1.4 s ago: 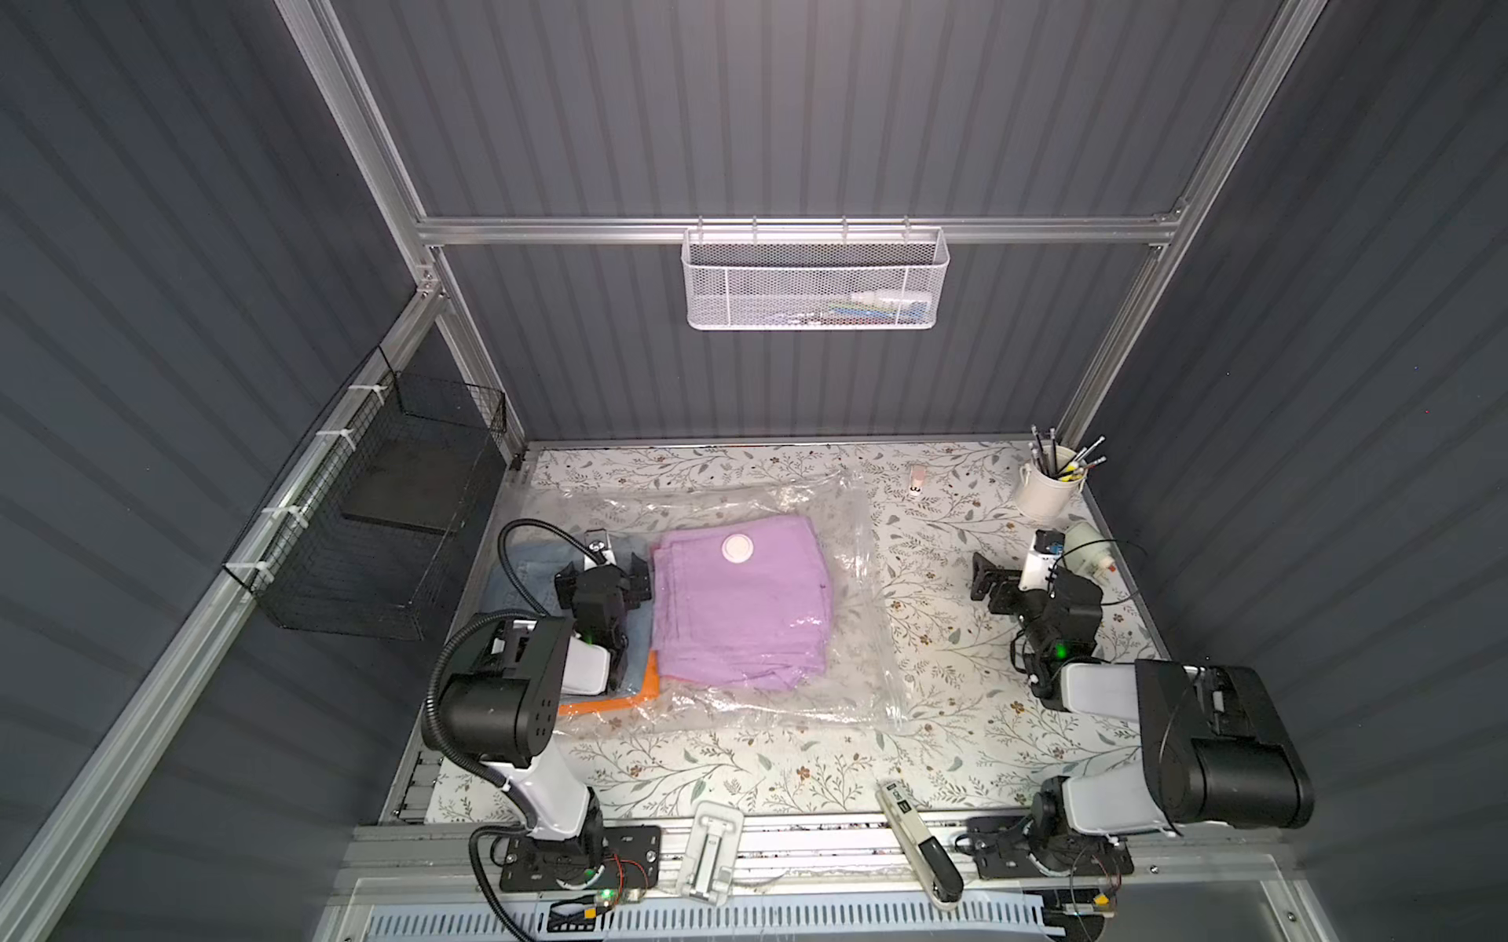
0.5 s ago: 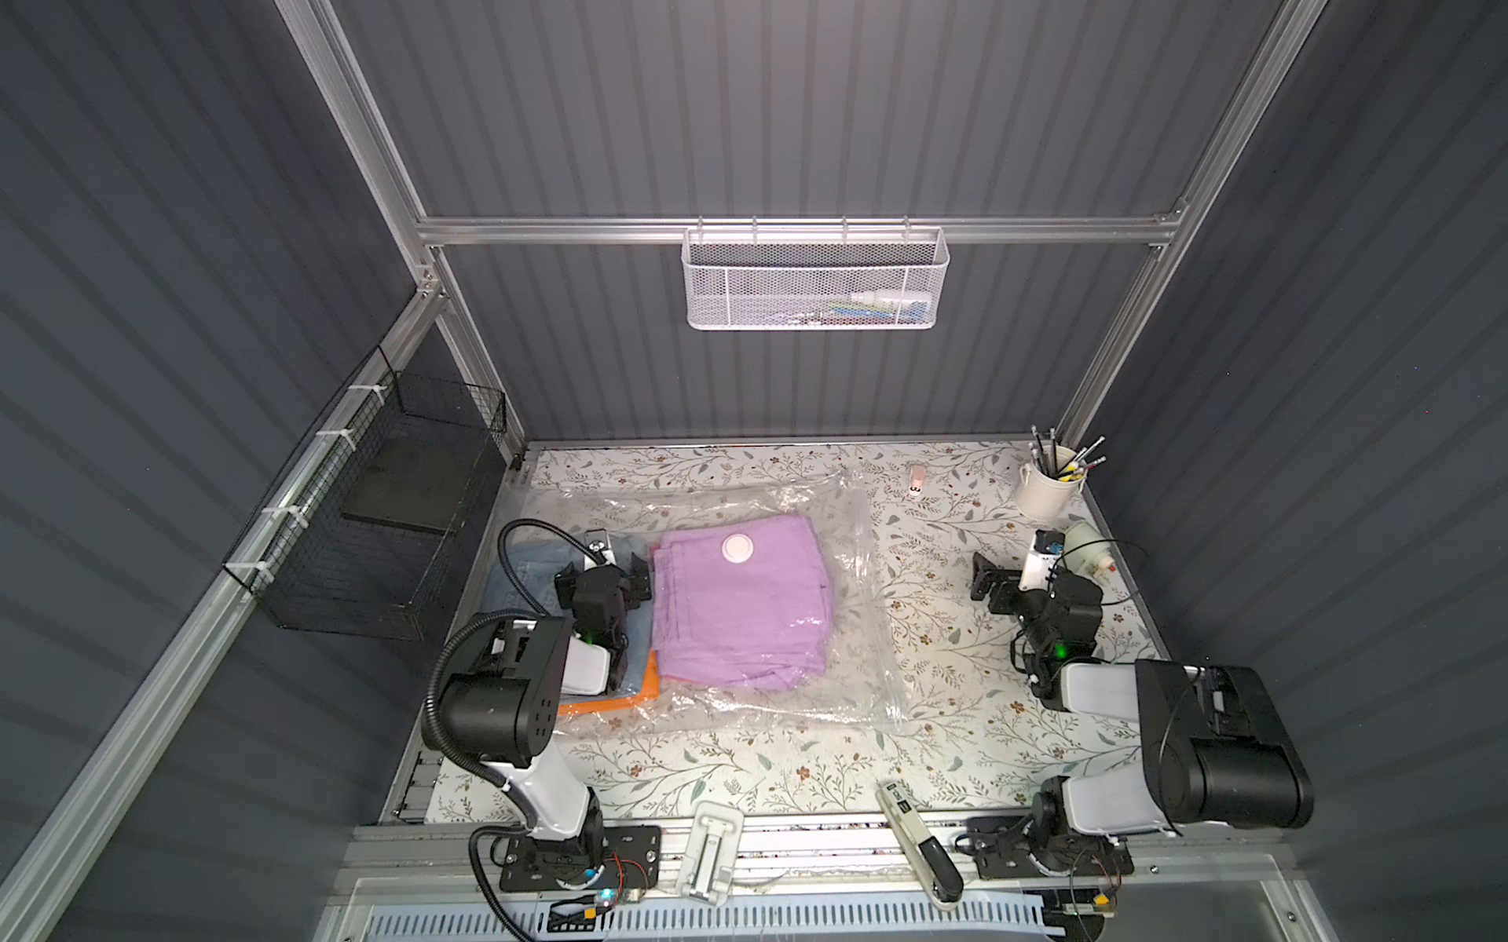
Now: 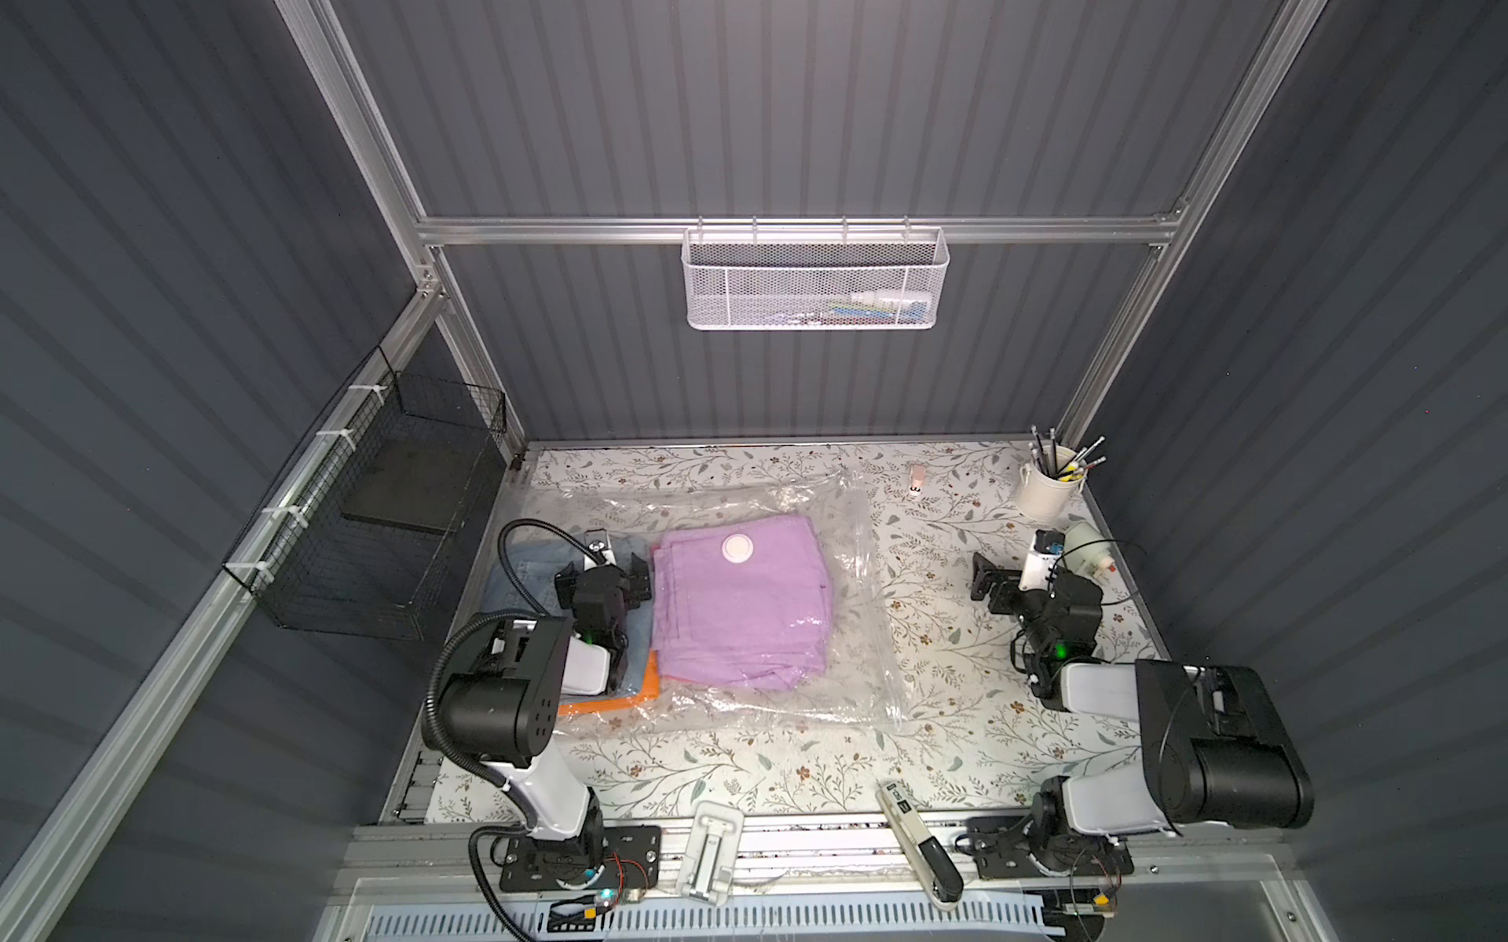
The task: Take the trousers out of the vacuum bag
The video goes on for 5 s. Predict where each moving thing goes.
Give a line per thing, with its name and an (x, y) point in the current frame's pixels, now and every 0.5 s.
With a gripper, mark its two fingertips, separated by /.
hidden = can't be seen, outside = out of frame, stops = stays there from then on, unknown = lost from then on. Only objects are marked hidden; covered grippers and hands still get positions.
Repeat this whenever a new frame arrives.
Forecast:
robot's left gripper: (577, 564)/(634, 557) (573, 540)/(634, 534) (650, 474)/(704, 470) (705, 488)/(750, 484) (740, 502)/(784, 502) (748, 509)/(792, 509) (801, 525)/(844, 530) (849, 559)/(888, 568) (847, 574)/(880, 582) (855, 580)/(887, 587) (861, 585)/(890, 590)
robot's right gripper: (978, 555)/(1033, 556) (991, 524)/(1047, 528) (946, 534)/(978, 547) (886, 608)/(910, 619) (872, 630)/(897, 639) (856, 640)/(878, 647) (857, 633)/(862, 634) stops

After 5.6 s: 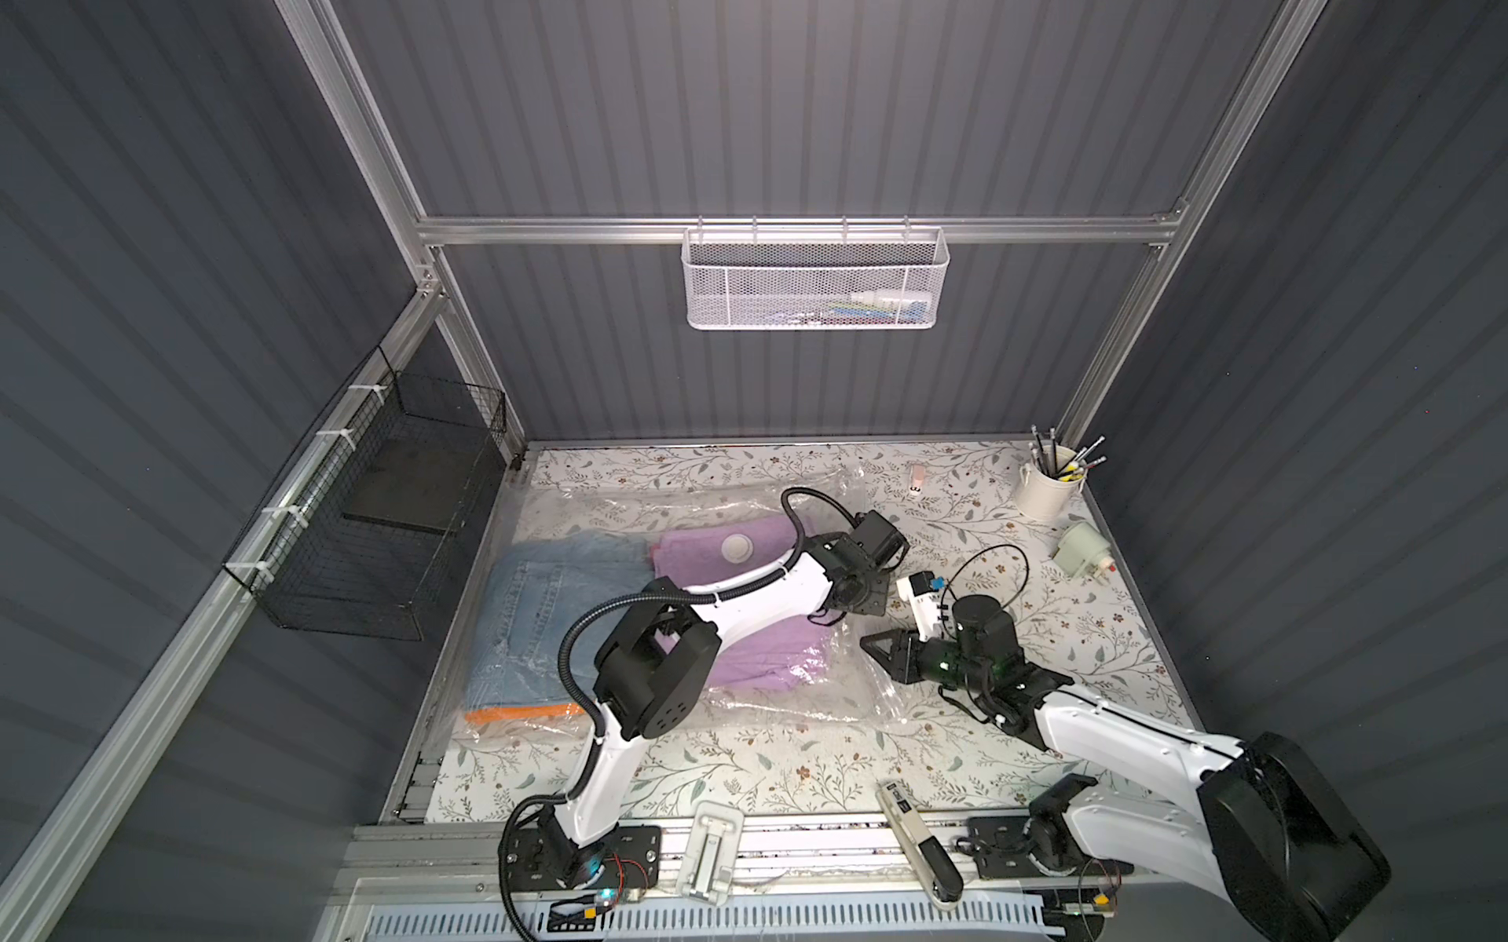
folded purple trousers: (742, 603) (742, 603) (742, 603) (742, 603) (742, 603) (742, 603) (742, 603) (742, 603) (749, 603) (771, 607) (785, 610)
folded red trousers: hidden hidden hidden hidden hidden hidden hidden hidden (738, 617) (757, 619) (768, 622)
folded blue jeans: (561, 619) (561, 619) (561, 619) (561, 619) (561, 619) (561, 619) (561, 619) (561, 619) (565, 619) (581, 617) (591, 617)
robot's left gripper: (864, 596)/(867, 597) (866, 586)/(867, 586) (872, 573)/(873, 574) (868, 572)/(869, 572) (870, 574)/(871, 574) (870, 575)/(871, 575) (870, 575)/(871, 575) (870, 575)/(871, 575) (868, 576)/(869, 576) (886, 576)/(888, 577) (896, 575)/(897, 575)
robot's right gripper: (861, 640)/(865, 639) (871, 626)/(883, 625) (866, 608)/(874, 615) (837, 579)/(849, 589) (820, 587)/(836, 597) (805, 589)/(818, 598) (802, 585)/(814, 595) (794, 593)/(801, 598) (801, 588)/(802, 589) (824, 593)/(825, 594) (836, 593)/(844, 601)

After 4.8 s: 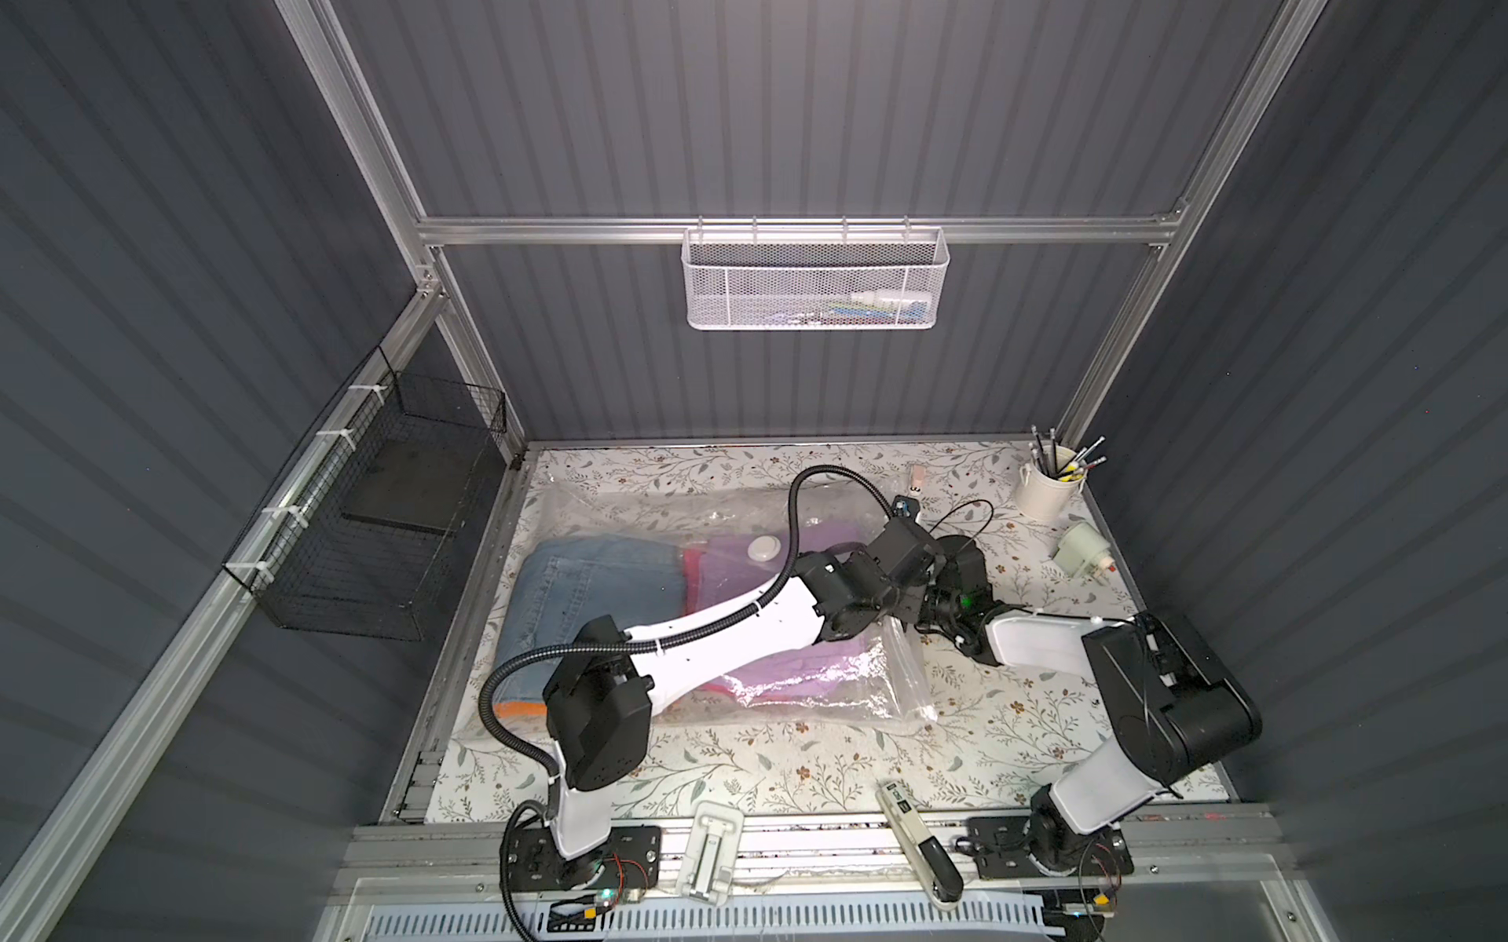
folded purple trousers: (785, 610) (785, 610) (785, 610) (785, 610) (796, 608) (815, 609) (831, 613) stops
folded red trousers: (768, 622) (768, 622) (768, 622) (768, 622) (779, 622) (797, 622) (810, 623) stops
robot's right gripper: (838, 594)/(839, 595) (838, 591)/(851, 603) (846, 578)/(859, 589) (835, 595)/(845, 604) (842, 582)/(844, 583) (858, 580)/(859, 582) (882, 591)/(884, 592) (886, 586)/(904, 599) (889, 568)/(904, 579) (886, 562)/(900, 572) (882, 579)/(894, 589)

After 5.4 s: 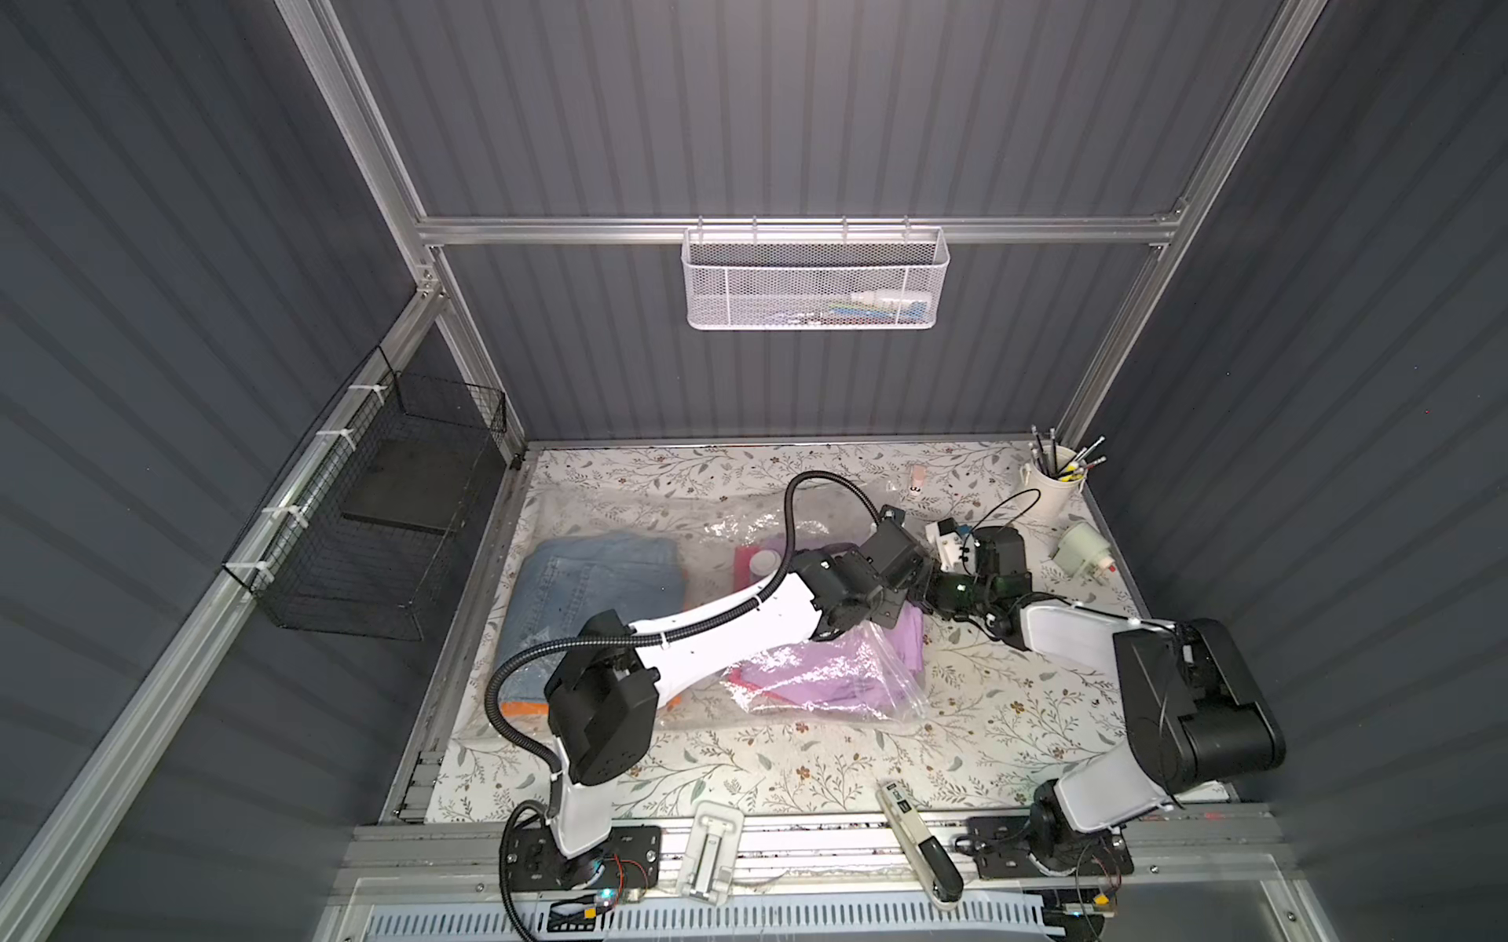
folded purple trousers: (839, 615) (858, 610) (864, 614) (898, 605) (934, 594) (961, 586) (992, 575) (998, 599) (1001, 624) (1002, 630) (1006, 638)
robot's right gripper: (884, 580)/(886, 581) (893, 554)/(894, 555) (901, 564)/(902, 566) (925, 559)/(927, 561) (970, 544)/(972, 546) (1006, 539)/(1007, 541) (1038, 531)/(1039, 534) (1057, 582)/(1058, 585) (1060, 610)/(1065, 623) (1067, 602)/(1080, 641) (1083, 570)/(1109, 622)

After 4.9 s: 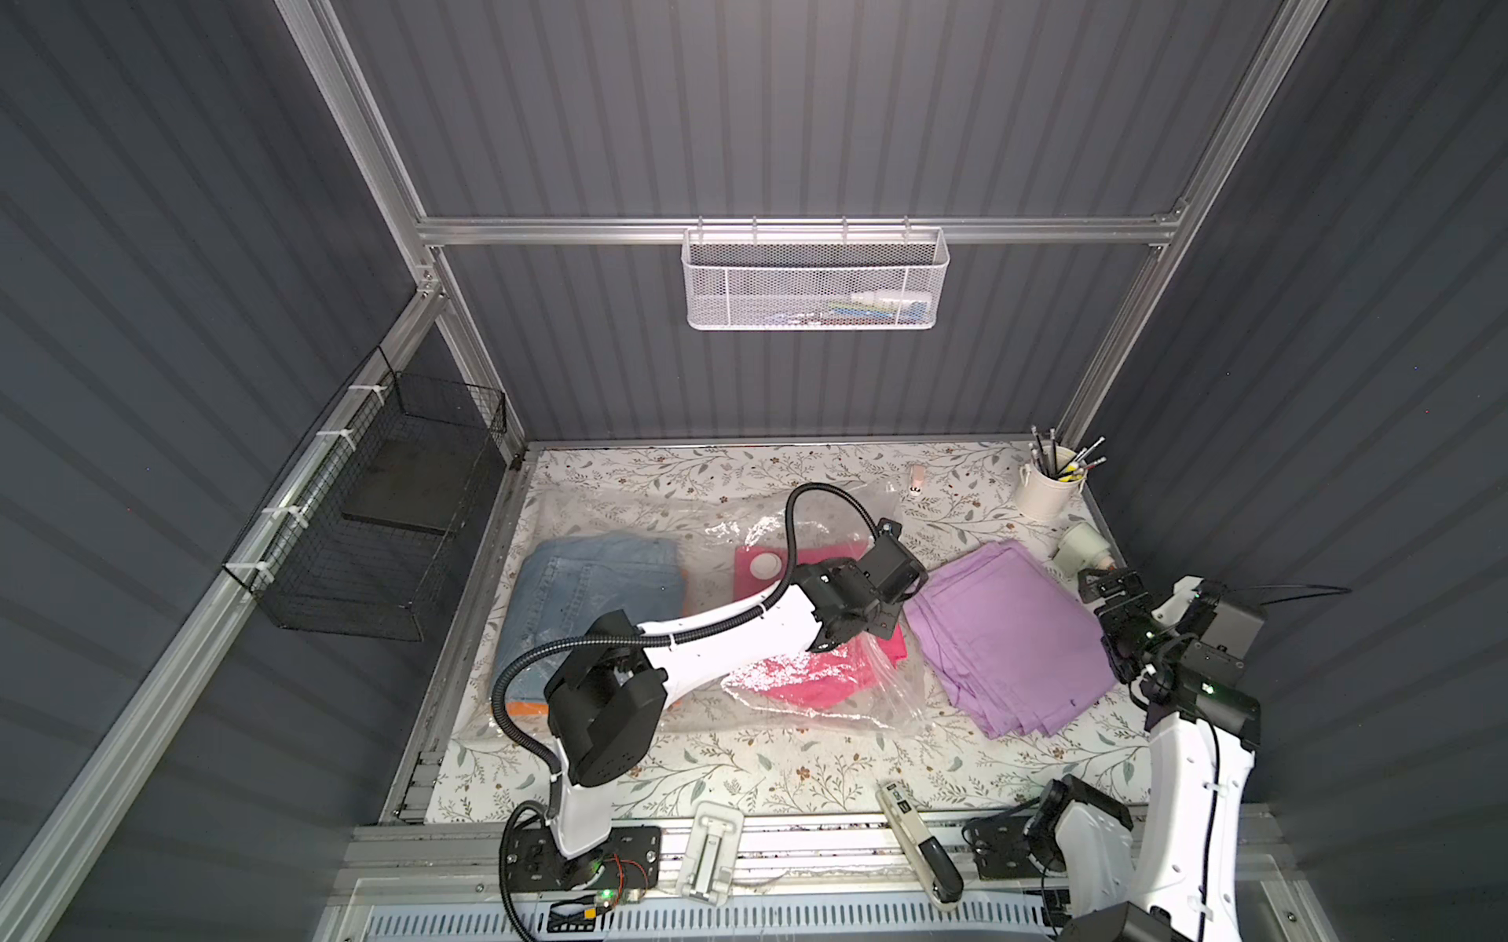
robot's left gripper: (874, 596)/(875, 596) (874, 595)/(875, 596) (874, 595)/(875, 596) (873, 595)/(874, 596) (870, 594)/(871, 595) (865, 586)/(866, 586) (856, 584)/(857, 585) (851, 575)/(852, 575) (837, 565)/(838, 566) stops
robot's right gripper: (1082, 573)/(1107, 626) (1029, 568)/(1050, 603) (943, 596)/(951, 603) (921, 618)/(928, 624) (921, 599)/(928, 604) (926, 574)/(934, 580) (927, 563)/(938, 572) (947, 568)/(964, 583) (953, 592)/(969, 608) (935, 596)/(952, 613) (925, 576)/(941, 593)

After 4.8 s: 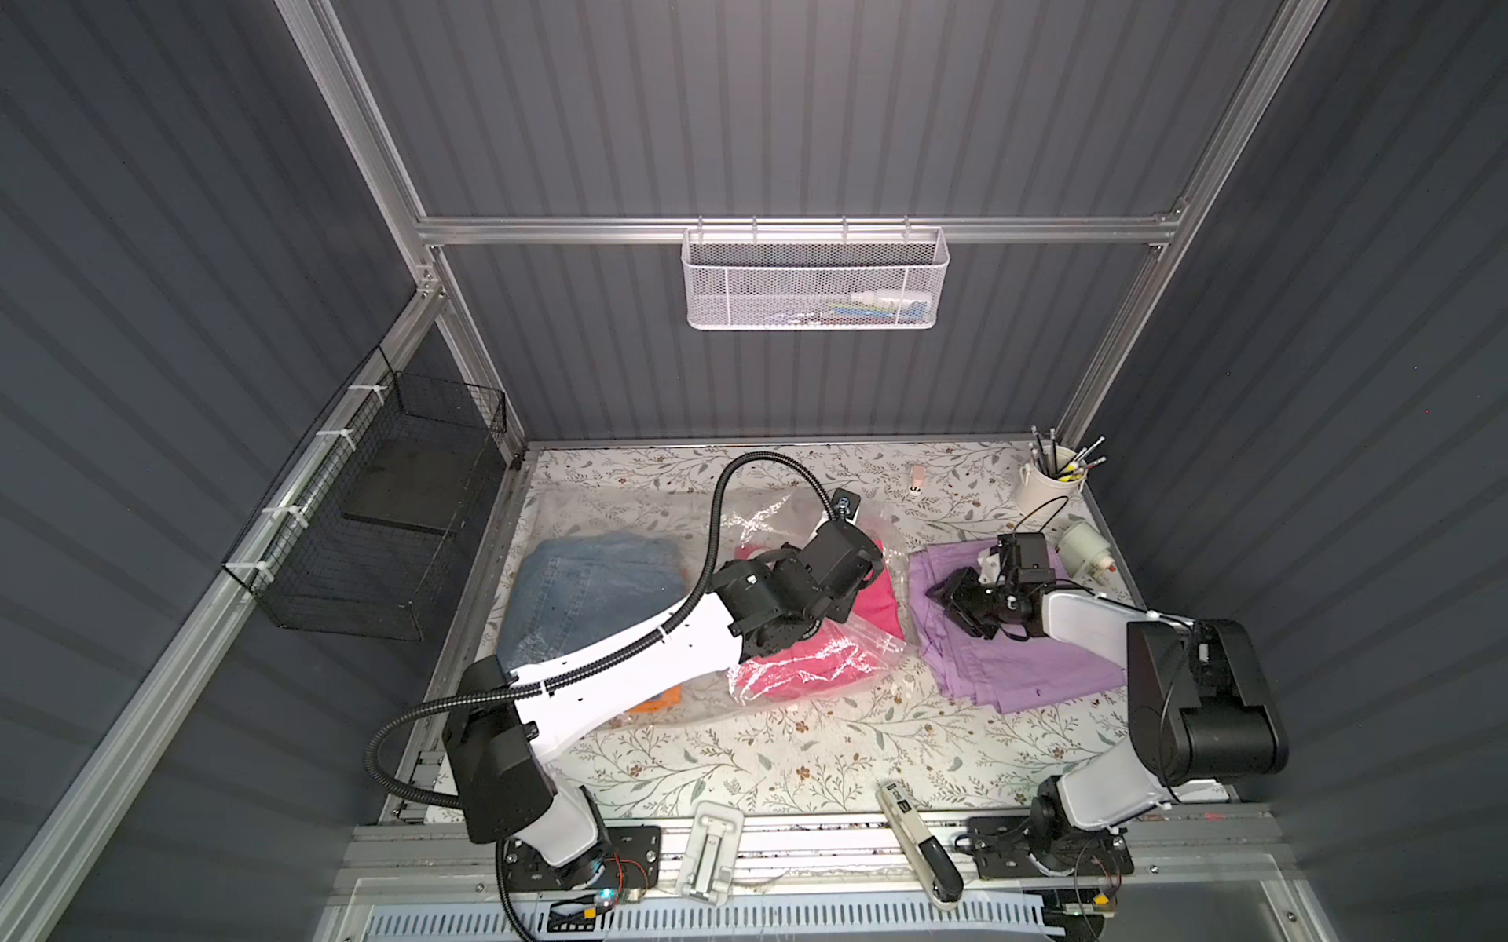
robot's left gripper: (828, 562)/(829, 563) (842, 574)/(843, 574) (848, 589)/(849, 589) stops
robot's right gripper: (929, 590)/(945, 607) (904, 571)/(923, 587) (876, 583)/(900, 598) (863, 595)/(887, 608) (855, 591)/(869, 600) (849, 595)/(868, 607) (849, 605)/(854, 609) (842, 600)/(852, 608) (842, 607)/(846, 610) (845, 593)/(848, 595) (853, 587)/(857, 589)

